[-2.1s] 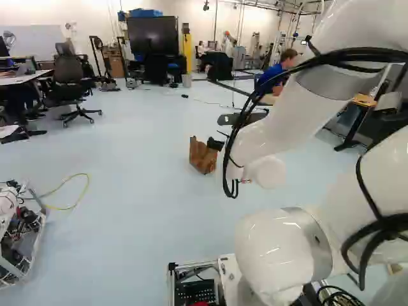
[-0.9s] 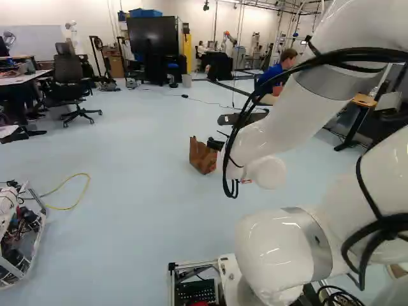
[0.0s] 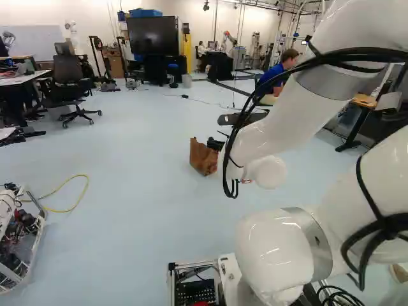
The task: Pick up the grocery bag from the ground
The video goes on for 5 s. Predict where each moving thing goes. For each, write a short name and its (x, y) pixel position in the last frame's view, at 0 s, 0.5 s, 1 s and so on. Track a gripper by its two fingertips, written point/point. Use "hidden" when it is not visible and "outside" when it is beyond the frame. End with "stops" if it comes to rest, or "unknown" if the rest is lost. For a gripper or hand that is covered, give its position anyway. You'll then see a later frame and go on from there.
brown paper grocery bag: (204, 158) (204, 161) (203, 166) (202, 171) (201, 179) (199, 189) (199, 200) stops
robot's right gripper: (209, 140)/(237, 140) (209, 140)/(237, 140) (209, 140)/(237, 140) (209, 140)/(237, 140) (209, 140)/(237, 140) (209, 140)/(237, 140) (209, 140)/(237, 140) (209, 139)/(236, 139) (208, 135)/(234, 135) (202, 141)/(227, 140) (194, 145)/(216, 143)

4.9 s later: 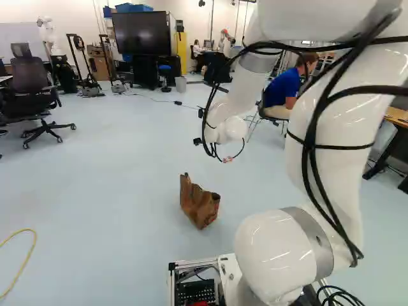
robot's right gripper: (195, 144)/(218, 142) (188, 149)/(208, 146) (187, 158)/(207, 155) (187, 167)/(206, 163) (188, 178)/(203, 167) (188, 185)/(203, 174) (187, 192)/(202, 181) (187, 198)/(201, 187) (191, 197)/(198, 191) (194, 193)/(195, 193) (194, 187)/(195, 187)

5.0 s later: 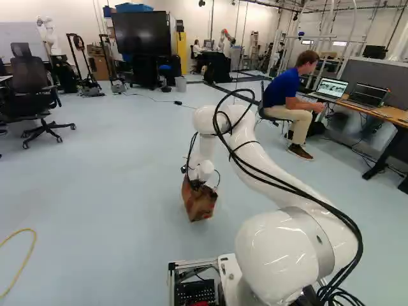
brown paper grocery bag: (200, 197) (200, 191) (200, 183) (200, 176) (201, 167) (201, 160) (201, 157) (203, 154) (206, 150) (212, 143) (218, 139)
robot's right gripper: (194, 187)/(195, 187) (195, 181)/(195, 180) (195, 173)/(196, 173) (195, 166)/(196, 165) (196, 157)/(197, 157) (196, 149)/(197, 148) (197, 147)/(197, 147) (199, 145)/(199, 145) (202, 142)/(203, 142) (209, 138)/(210, 138) (215, 137)/(216, 137)

